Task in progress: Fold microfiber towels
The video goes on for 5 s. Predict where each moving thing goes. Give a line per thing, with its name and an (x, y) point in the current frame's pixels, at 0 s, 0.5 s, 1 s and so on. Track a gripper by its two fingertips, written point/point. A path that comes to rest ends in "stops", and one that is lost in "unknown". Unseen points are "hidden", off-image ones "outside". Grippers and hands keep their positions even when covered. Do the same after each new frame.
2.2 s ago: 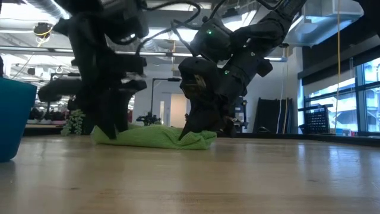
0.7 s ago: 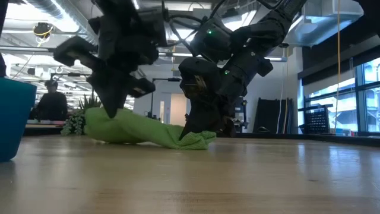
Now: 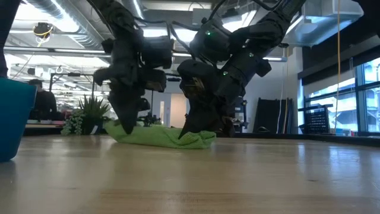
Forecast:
green microfiber towel: (159, 136) (161, 137) (163, 135) (166, 133) (167, 133) (168, 134) (170, 134) (170, 134) (167, 134) (156, 134) (153, 135)
robot's left gripper: (130, 133)/(130, 133) (128, 145)/(128, 145) (128, 146)/(128, 146) (126, 146)/(126, 146) (124, 148)/(124, 148) (124, 149)/(124, 149) (124, 149)/(124, 149) (124, 149)/(124, 149) (124, 148)/(123, 147) (127, 139)/(117, 138) (134, 121)/(113, 120)
robot's right gripper: (186, 148)/(187, 148) (185, 146)/(186, 147) (179, 136)/(186, 145) (198, 103)/(204, 112) (207, 66)/(206, 74) (220, 37)/(215, 47) (222, 38)/(217, 47) stops

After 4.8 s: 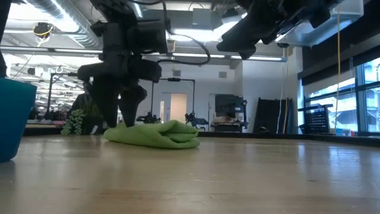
green microfiber towel: (153, 135) (153, 135) (153, 135) (153, 136) (156, 136) (159, 136) (158, 132) (144, 122) (92, 84) (33, 39) hidden
robot's left gripper: (129, 130)/(113, 129) (154, 114)/(127, 116) (161, 125)/(132, 128) (159, 139)/(130, 144) (162, 141)/(136, 146) (162, 140)/(143, 146) (152, 143)/(147, 145) (138, 134)/(138, 134) (115, 86)/(115, 86) (38, 47)/(38, 47) outside

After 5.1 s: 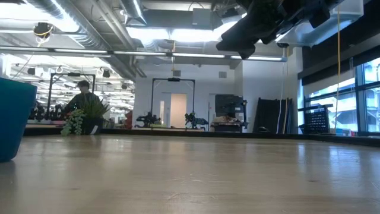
robot's left gripper: outside outside outside outside outside outside outside outside (69, 12)/outside (81, 21)/outside (86, 47)/(49, 30)
robot's right gripper: (223, 38)/(217, 48) (233, 22)/(222, 33) (234, 15)/(222, 26) (234, 15)/(222, 26) (234, 15)/(222, 26) (234, 15)/(222, 26) (234, 15)/(222, 26) (234, 15)/(222, 26) outside outside (328, 14)/(312, 21)

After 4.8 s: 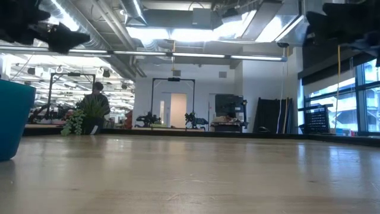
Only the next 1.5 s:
robot's left gripper: (84, 33)/(46, 12) (89, 48)/(56, 35) (93, 52)/(66, 41) (93, 52)/(66, 41)
robot's right gripper: (321, 7)/(304, 15) (330, 23)/(313, 30) (328, 42)/(312, 48) (329, 42)/(312, 48)

